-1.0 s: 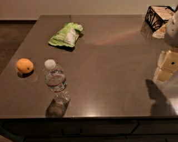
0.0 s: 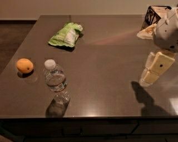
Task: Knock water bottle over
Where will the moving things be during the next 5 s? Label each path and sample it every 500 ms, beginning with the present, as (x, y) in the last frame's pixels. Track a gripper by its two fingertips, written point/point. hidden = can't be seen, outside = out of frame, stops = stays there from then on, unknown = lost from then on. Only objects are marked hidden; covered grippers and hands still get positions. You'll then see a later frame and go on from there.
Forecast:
clear plastic water bottle: (57, 83) (57, 83) (57, 83) (57, 83) (57, 83) (57, 82) (65, 75) (80, 65) (101, 54) (107, 58) (108, 60)
robot gripper: (142, 84)/(137, 35) (115, 89)/(115, 36) (84, 93)/(90, 38) (69, 95)/(75, 44) (54, 98)/(60, 50) (44, 95)/(50, 57) (52, 82)/(57, 55) (67, 69)/(70, 49) (89, 59)/(91, 44) (95, 64)/(95, 51) (97, 68)/(96, 55)

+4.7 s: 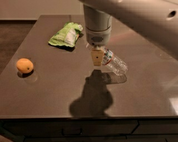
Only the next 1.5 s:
clear plastic water bottle: (109, 59) (108, 60) (107, 62) (106, 63)
robot gripper: (97, 65)/(97, 53) (97, 70)/(96, 55) (97, 74)/(95, 57) (97, 77)/(94, 59)

